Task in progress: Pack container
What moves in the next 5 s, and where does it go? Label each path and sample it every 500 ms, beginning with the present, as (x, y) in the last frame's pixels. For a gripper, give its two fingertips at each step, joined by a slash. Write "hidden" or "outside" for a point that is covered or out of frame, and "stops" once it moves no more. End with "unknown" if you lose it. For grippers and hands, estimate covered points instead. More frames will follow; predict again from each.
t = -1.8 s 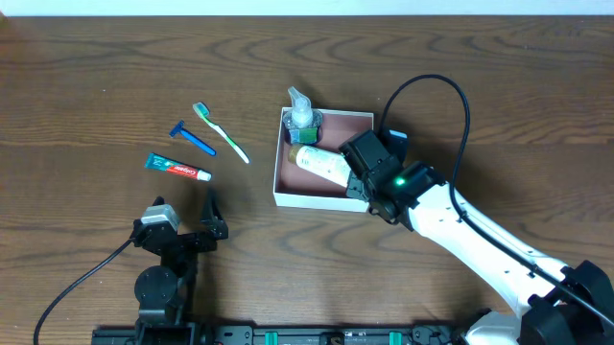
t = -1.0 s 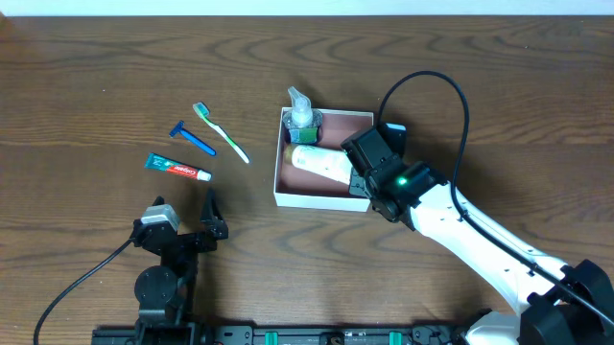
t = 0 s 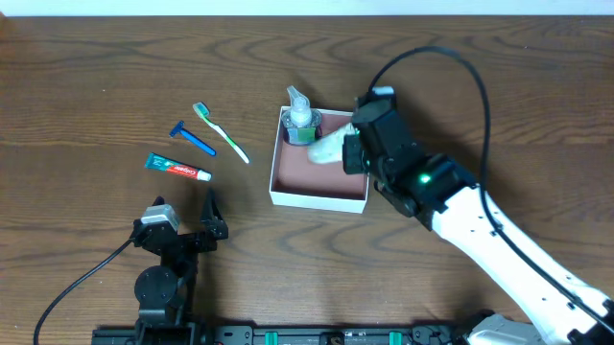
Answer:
white lotion tube: (336, 143) (340, 137) (337, 127) (340, 120) (341, 115) (338, 115) stops
robot's right gripper: (358, 136)/(358, 136) (352, 120)/(352, 120) (338, 113)/(338, 113) (349, 101)/(349, 101) (343, 97)/(343, 97) (321, 98)/(356, 91) (322, 88)/(370, 77) (401, 134)/(460, 135) (417, 179)/(467, 189) (403, 190)/(447, 191) (411, 187)/(455, 190)

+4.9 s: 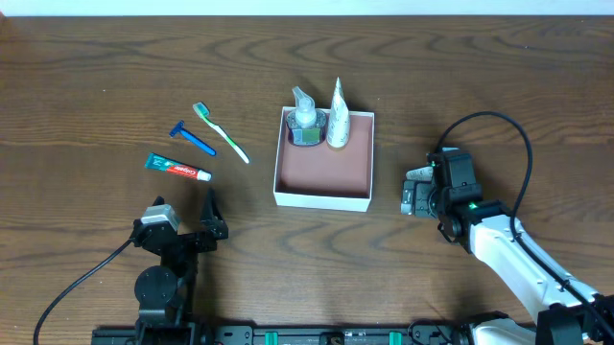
small green and white packet: (425, 186) (426, 184) (428, 181) (427, 174) (423, 158) (373, 157) (323, 155) (314, 149) (309, 150) (307, 162) (305, 170)
robot's right gripper: (408, 192)/(452, 194) (410, 188)/(453, 191) (411, 185)/(442, 187) (414, 177)/(434, 179) (408, 167)/(429, 165) (376, 173)/(394, 160) (313, 173)/(326, 154) (301, 163)/(314, 146) (298, 164)/(310, 148) (294, 167)/(311, 146) (290, 173)/(308, 149)

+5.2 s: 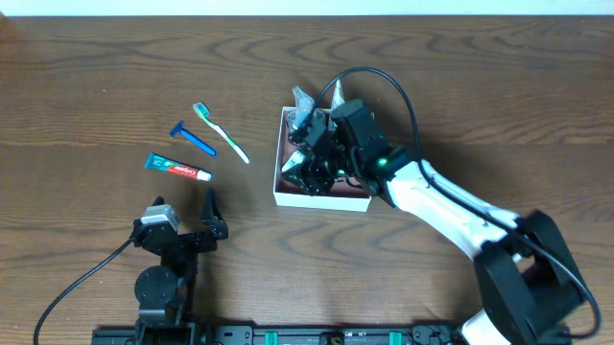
robot's left gripper: (166, 189)/(215, 186) (166, 189)/(215, 186) (166, 189)/(215, 186) (177, 189)/(224, 189) (171, 171)/(223, 168) (183, 151)/(233, 148) (177, 157)/(219, 135) (183, 168)/(216, 136) (190, 180)/(216, 147) (185, 184)/(209, 156) (190, 179)/(204, 166)
robot's right gripper: (283, 177)/(300, 153) (270, 175)/(299, 133) (445, 113)/(505, 118) (494, 118)/(544, 144) (486, 125)/(534, 150) (513, 124)/(551, 161) stops

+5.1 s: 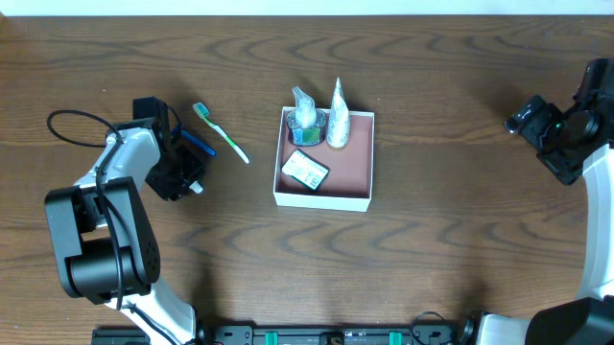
Colgate toothpaste tube: (175, 170) (177, 171) (177, 170) (178, 169) (180, 169) (192, 150) (250, 104) (347, 117) (353, 142) (358, 167) (351, 168)
robot's left gripper: (191, 179)/(203, 167) (195, 169)/(205, 162) (191, 169)/(203, 160) (188, 165)/(200, 156) (190, 162)/(195, 158) (205, 153)/(210, 149) (256, 104)/(263, 105) (350, 129)/(358, 133) (368, 147)/(373, 149) (358, 145)/(382, 152) (346, 135)/(374, 142)

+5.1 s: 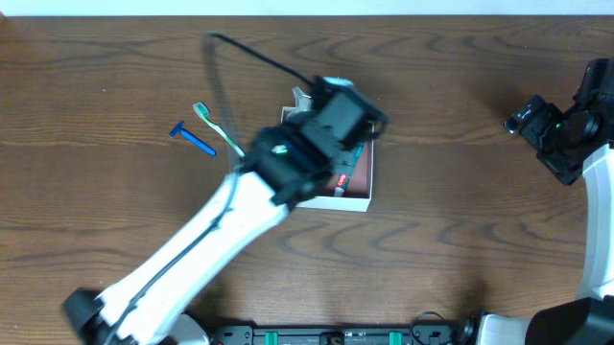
blue razor: (193, 139) (193, 139) (193, 139) (193, 139) (193, 139) (193, 139) (193, 139) (197, 137) (201, 133) (217, 127) (268, 156)
robot's left gripper: (328, 126)/(357, 131) (200, 94)/(227, 82) (184, 124)/(205, 110) (189, 132)/(207, 118) (186, 126)/(204, 112) (190, 133)/(208, 119) (192, 132)/(209, 119) (203, 128)/(206, 126) (208, 123)/(209, 122) (226, 104)/(227, 104) (284, 138)/(285, 139)

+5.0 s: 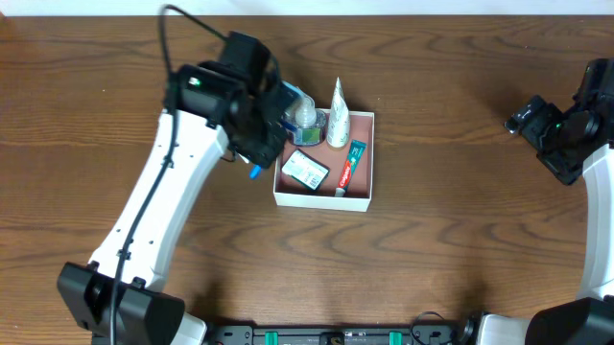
blue razor: (268, 156) (329, 165) hidden (347, 176) stops
robot's left gripper: (284, 138)/(285, 139) (325, 170)/(325, 172) (332, 175)/(332, 177) (333, 177)/(333, 179) (333, 163)/(331, 196) (335, 153)/(334, 191) (246, 76)/(291, 108) (189, 88)/(234, 74) (188, 102)/(230, 83) (197, 119)/(235, 100) (202, 135)/(239, 117)

